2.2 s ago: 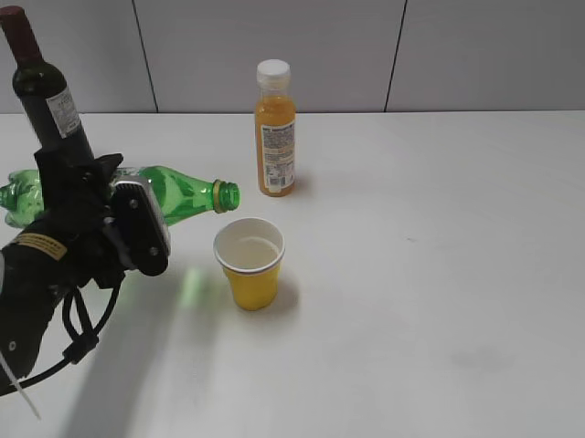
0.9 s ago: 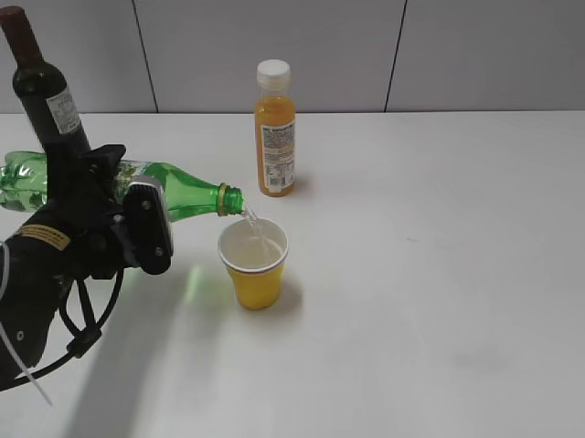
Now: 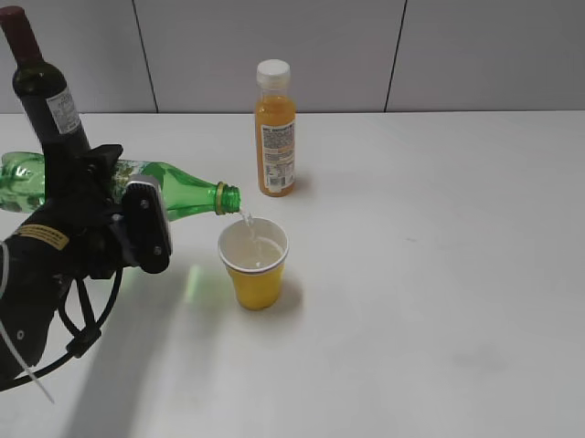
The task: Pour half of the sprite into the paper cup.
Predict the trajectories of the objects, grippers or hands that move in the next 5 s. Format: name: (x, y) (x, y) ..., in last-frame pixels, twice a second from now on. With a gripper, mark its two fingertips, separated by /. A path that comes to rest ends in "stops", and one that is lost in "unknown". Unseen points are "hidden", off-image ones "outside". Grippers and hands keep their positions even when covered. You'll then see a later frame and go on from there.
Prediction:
green Sprite bottle: (112, 187) (111, 186) (114, 185) (122, 176) (113, 159) (98, 146) (108, 127) (126, 111) (131, 116) (134, 121) (130, 122)
robot's left gripper: (108, 153)/(120, 191) (109, 153)/(118, 191) (109, 153)/(121, 191) (123, 153)/(154, 185) (88, 151)/(130, 166) (84, 146)/(123, 153) (105, 125)/(141, 131) (129, 106)/(163, 111) (132, 116)/(166, 122) (119, 119)/(169, 126) (93, 125)/(147, 132)

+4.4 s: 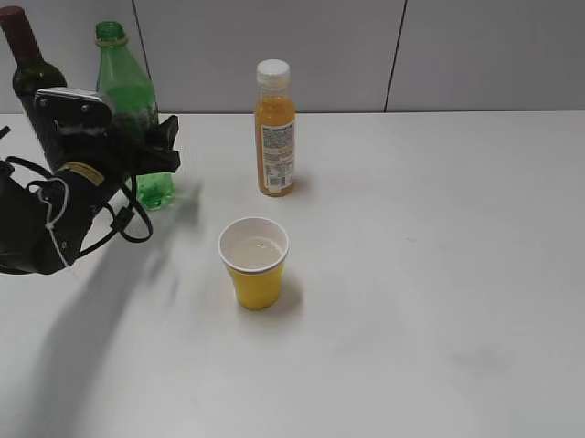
robot's left gripper: (124, 116)/(170, 123) (99, 121)/(153, 127) (66, 139)/(123, 146) (22, 122)/(83, 130) (16, 133)/(72, 144) outside/(9, 121) outside outside outside stops

